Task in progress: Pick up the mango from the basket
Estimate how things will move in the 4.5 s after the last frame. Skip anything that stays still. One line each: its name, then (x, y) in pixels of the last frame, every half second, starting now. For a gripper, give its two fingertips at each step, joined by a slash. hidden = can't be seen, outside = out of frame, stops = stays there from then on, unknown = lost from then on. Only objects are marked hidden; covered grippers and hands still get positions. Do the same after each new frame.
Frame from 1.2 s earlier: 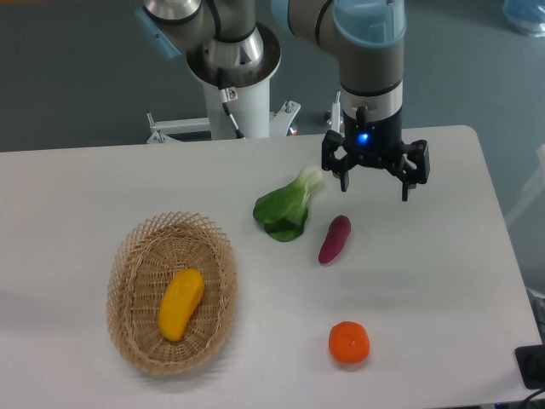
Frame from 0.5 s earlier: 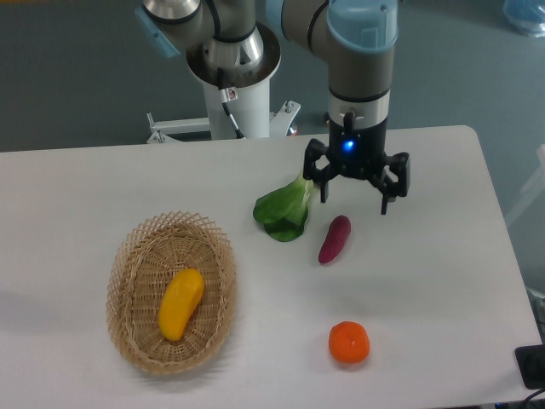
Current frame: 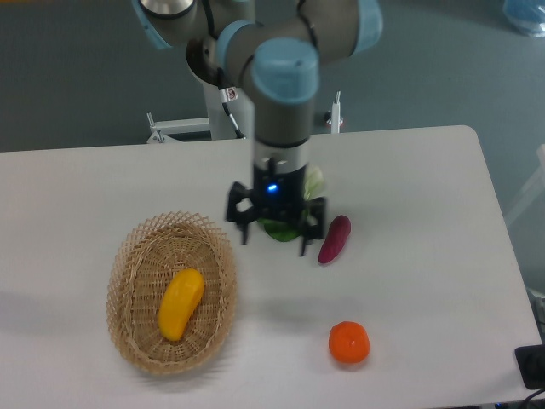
yellow mango: (181, 304) (181, 304) (181, 304) (179, 305) (178, 305) (176, 306) (221, 302) (306, 279) (363, 258) (398, 244)
gripper: (297, 255)/(243, 244) (214, 272)/(166, 257) (197, 295)/(152, 278) (203, 298)/(160, 283) (202, 298)/(162, 285) (194, 296)/(167, 287) (218, 296)/(188, 289) (329, 265)/(295, 260) (408, 235)/(374, 231) (416, 231)/(382, 228)

